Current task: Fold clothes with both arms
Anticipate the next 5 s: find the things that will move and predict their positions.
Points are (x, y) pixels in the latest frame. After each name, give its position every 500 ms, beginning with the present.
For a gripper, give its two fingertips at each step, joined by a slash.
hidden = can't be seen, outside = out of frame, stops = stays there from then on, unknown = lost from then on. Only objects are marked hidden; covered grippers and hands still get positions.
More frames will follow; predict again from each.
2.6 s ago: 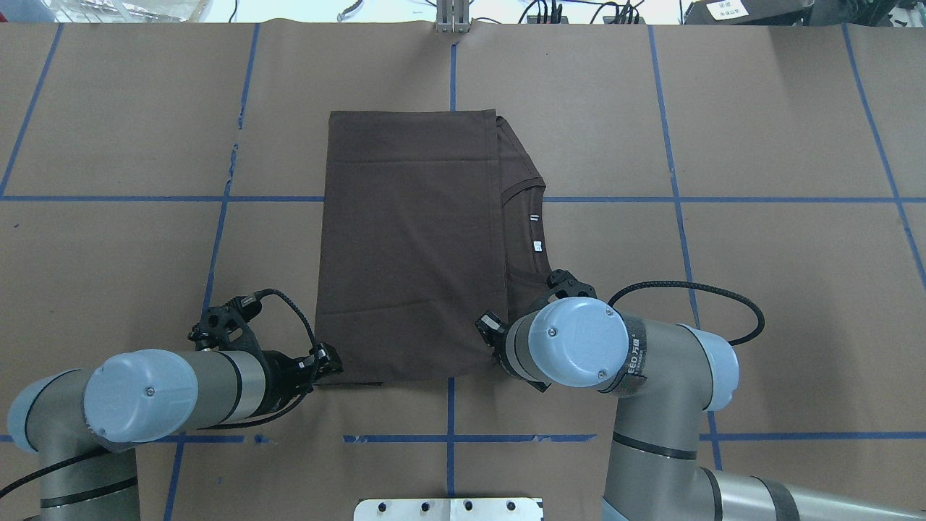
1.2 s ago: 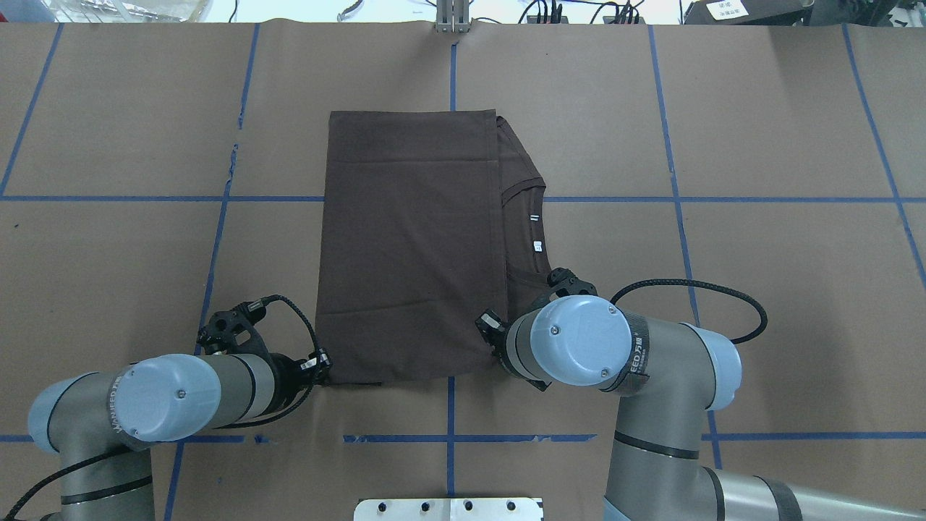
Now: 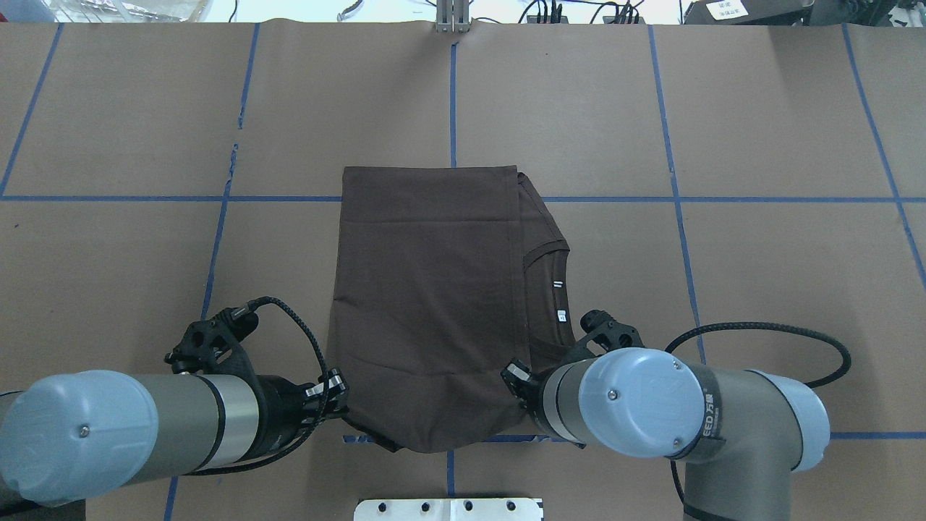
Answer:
dark brown T-shirt: (447, 305) (451, 272) (450, 255) (449, 244) (448, 235) (447, 226) stops
robot's left gripper: (338, 406)/(339, 405) (348, 331)/(348, 330) (345, 239)/(346, 238) (346, 180)/(347, 179) (335, 142)/(343, 138) (294, 113)/(338, 92) (154, 86)/(204, 91) outside outside outside outside
robot's right gripper: (526, 401)/(528, 403) (523, 302)/(525, 304) (503, 226)/(504, 228) (497, 184)/(498, 186) (502, 123)/(519, 138) (517, 81)/(557, 113) (661, 84)/(709, 102) (896, 87)/outside outside outside outside

